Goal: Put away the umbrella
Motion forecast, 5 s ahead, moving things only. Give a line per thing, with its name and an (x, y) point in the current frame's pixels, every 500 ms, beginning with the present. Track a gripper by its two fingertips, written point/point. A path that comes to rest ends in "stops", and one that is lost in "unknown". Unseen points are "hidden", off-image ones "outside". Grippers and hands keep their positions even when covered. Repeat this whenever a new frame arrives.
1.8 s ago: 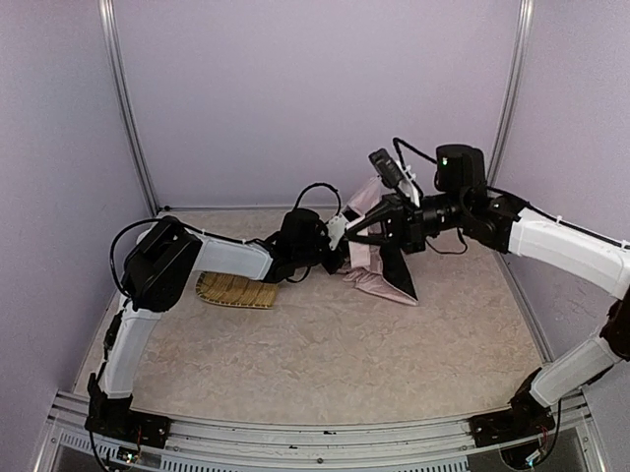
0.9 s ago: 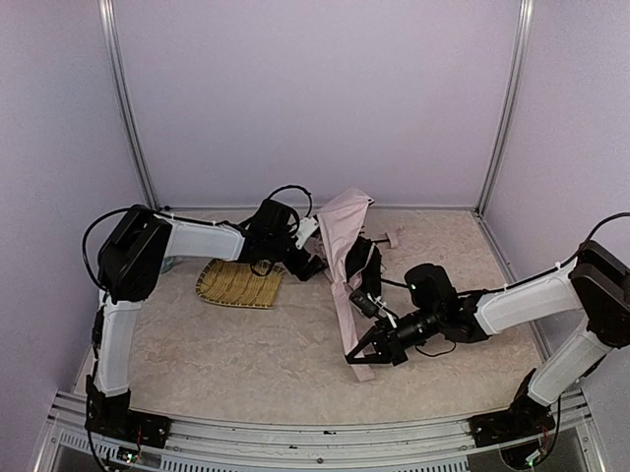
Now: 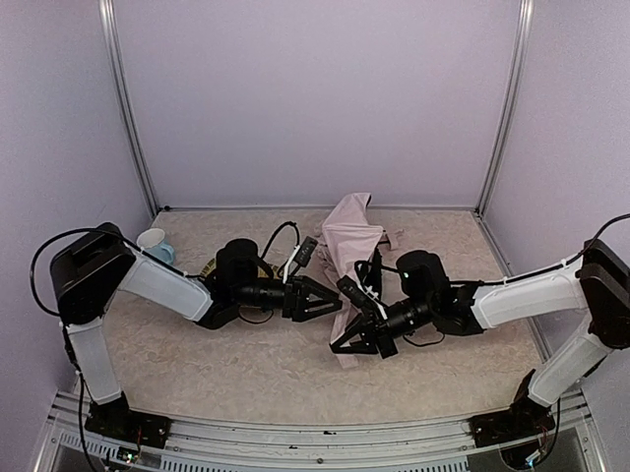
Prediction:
pink folding umbrella: (353, 246) (352, 246) (351, 246) (351, 249) (351, 254) (351, 253) (349, 238) (347, 224) (340, 262) (331, 340) (332, 343)
robot's left gripper: (337, 296)/(340, 304) (336, 322)/(335, 323) (342, 322)/(342, 322) (333, 340)/(333, 340) (324, 352)/(324, 352) (321, 354)/(321, 355) (309, 334)/(309, 334) (299, 284)/(299, 284) (329, 189)/(330, 189) (346, 196)/(346, 196) (346, 210)/(346, 210)
robot's right gripper: (332, 349)/(332, 349) (330, 349)/(330, 349) (331, 354)/(329, 346) (384, 206)/(399, 191) (376, 247)/(382, 225) (373, 255)/(374, 253) (380, 225)/(381, 224) (393, 200)/(393, 198) (360, 316)/(360, 314) (364, 372)/(364, 370) (368, 380)/(368, 379)

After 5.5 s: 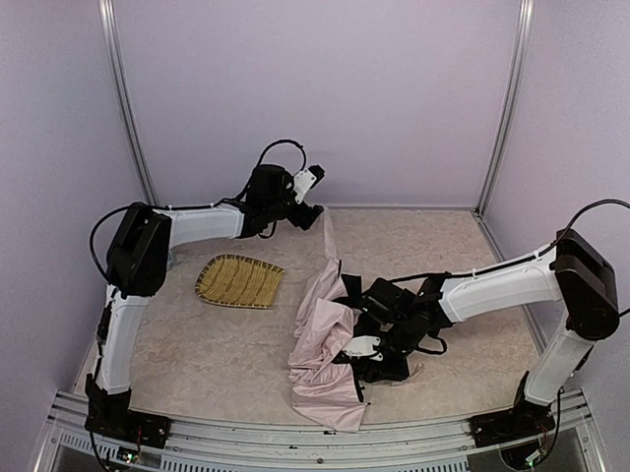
pink folding umbrella: (332, 344) (331, 345) (330, 346) (331, 345) (332, 343) (332, 335) (333, 325) (332, 321) (331, 320) (331, 319) (338, 313)
robot's left gripper: (301, 187)/(323, 209) (302, 271)/(313, 317) (320, 336)/(323, 373) (326, 334)/(326, 335) (329, 339)/(329, 339) (330, 339)/(330, 339) (328, 337)/(328, 337) (320, 326)/(323, 332) (299, 283)/(305, 302) (319, 329)/(319, 356) (331, 325)/(332, 349)
robot's right gripper: (369, 379)/(369, 377) (367, 374)/(367, 372) (363, 375)/(363, 374) (360, 374)/(359, 366) (356, 370)/(356, 325) (324, 393)/(323, 358) (338, 317)/(338, 316) (330, 325)/(330, 325) (329, 328)/(329, 327) (328, 330)/(328, 330) (336, 327)/(337, 326)

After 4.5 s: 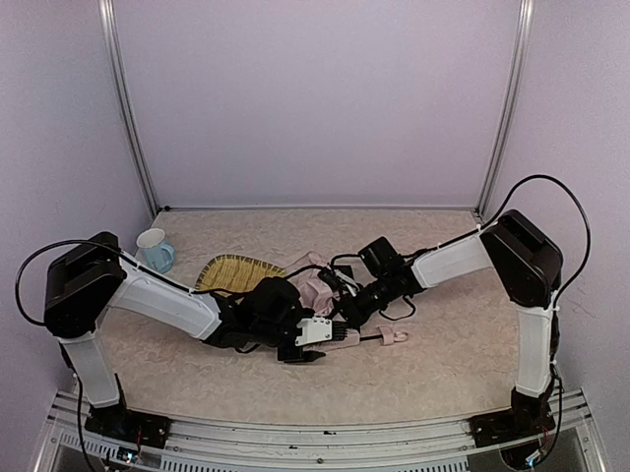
pink folding umbrella: (331, 319) (338, 312) (346, 306) (348, 308) (346, 317) (346, 326) (346, 333) (347, 334) (351, 334) (354, 332) (354, 330)
robot's left gripper: (322, 327)/(322, 354) (334, 325)/(336, 346) (339, 320)/(340, 331) (335, 326)/(335, 332) (333, 334)/(333, 337) (307, 307)/(310, 327) (313, 310)/(315, 357) (318, 326)/(314, 354) (326, 339)/(326, 351) (332, 344)/(332, 352) (332, 345)/(331, 350)
robot's right gripper: (328, 330)/(328, 330) (339, 326)/(342, 323) (373, 318)/(385, 307) (359, 344)/(363, 304) (347, 342)/(347, 327) (345, 350)/(346, 342) (342, 352)/(342, 347) (340, 351)/(340, 348) (354, 345)/(359, 332) (364, 363)/(369, 322) (346, 355)/(349, 326)

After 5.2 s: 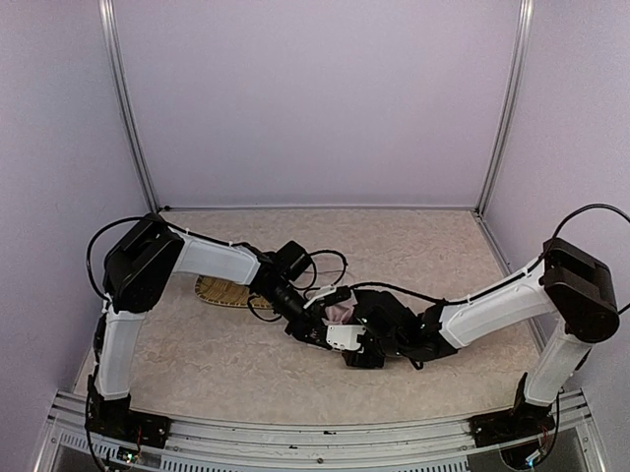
pink folding umbrella: (354, 330) (351, 328) (352, 336) (350, 342) (349, 345) (352, 342) (355, 339) (355, 338) (355, 338) (354, 344) (353, 350)
robot's left gripper: (332, 345)/(331, 350) (310, 326)/(312, 349) (258, 249)/(277, 282) (317, 329)/(317, 375) (334, 337)/(333, 354) (337, 338)/(337, 345) (341, 332)/(341, 338) (340, 334)/(340, 339) (340, 335)/(339, 341) (306, 312)/(308, 336) (310, 329)/(310, 364)
robot's right gripper: (346, 353)/(349, 326) (345, 346)/(347, 333) (345, 357)/(345, 345) (343, 358)/(343, 353) (343, 358)/(343, 354) (356, 343)/(361, 323) (365, 363)/(367, 322) (355, 355)/(354, 320) (353, 345)/(352, 329) (345, 353)/(345, 338) (347, 365)/(347, 357)

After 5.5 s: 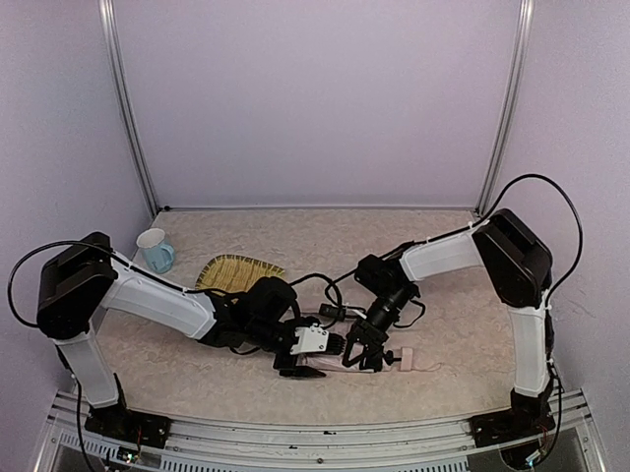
pink folding umbrella: (351, 355) (355, 351) (360, 346) (361, 344) (358, 347) (352, 353) (350, 356) (349, 355) (351, 352) (350, 351) (347, 349)
robot's left gripper: (330, 342)/(324, 375) (337, 353)/(337, 359) (338, 350)/(337, 358) (338, 354)/(337, 360) (336, 357)/(335, 363) (304, 326)/(305, 364) (323, 330)/(321, 370) (329, 343)/(328, 365) (329, 348)/(328, 362) (328, 348)/(327, 362) (323, 346)/(322, 360)
robot's right gripper: (347, 365)/(347, 362) (350, 360)/(352, 353) (368, 326)/(381, 292) (359, 363)/(364, 318) (359, 360)/(360, 343) (355, 366)/(355, 350) (350, 368)/(350, 358) (350, 366)/(350, 356) (366, 365)/(370, 328) (355, 371)/(356, 328) (344, 356)/(344, 336)

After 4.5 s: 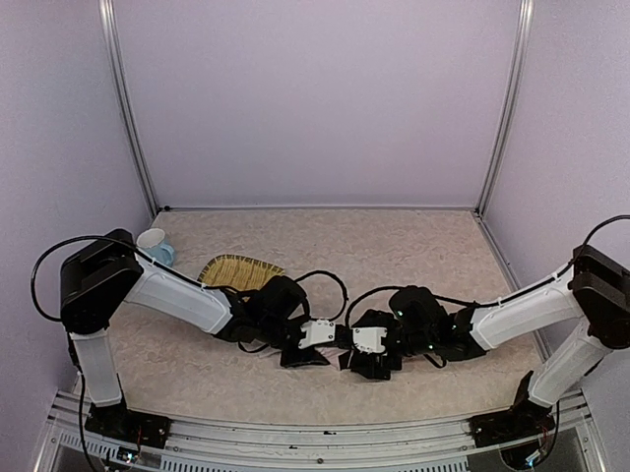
pink folding umbrella: (349, 351) (347, 348) (346, 344) (349, 332) (346, 244) (340, 192) (337, 195) (340, 191) (346, 236) (340, 291) (348, 304)
robot's left gripper: (327, 348)/(327, 362) (322, 346)/(322, 359) (319, 344)/(318, 357) (304, 291)/(310, 335) (257, 191)/(277, 227) (307, 270)/(313, 315) (334, 292)/(333, 328) (336, 318)/(336, 318) (333, 206)/(333, 207) (342, 212)/(342, 212) (332, 285)/(332, 285)
robot's right gripper: (353, 370)/(354, 328) (344, 356)/(344, 336) (345, 350)/(345, 340) (357, 336)/(358, 325) (358, 247)/(362, 234) (351, 191)/(354, 177) (347, 194)/(350, 179) (350, 191)/(353, 176) (354, 261)/(352, 246) (342, 307)/(343, 297) (352, 316)/(353, 309)

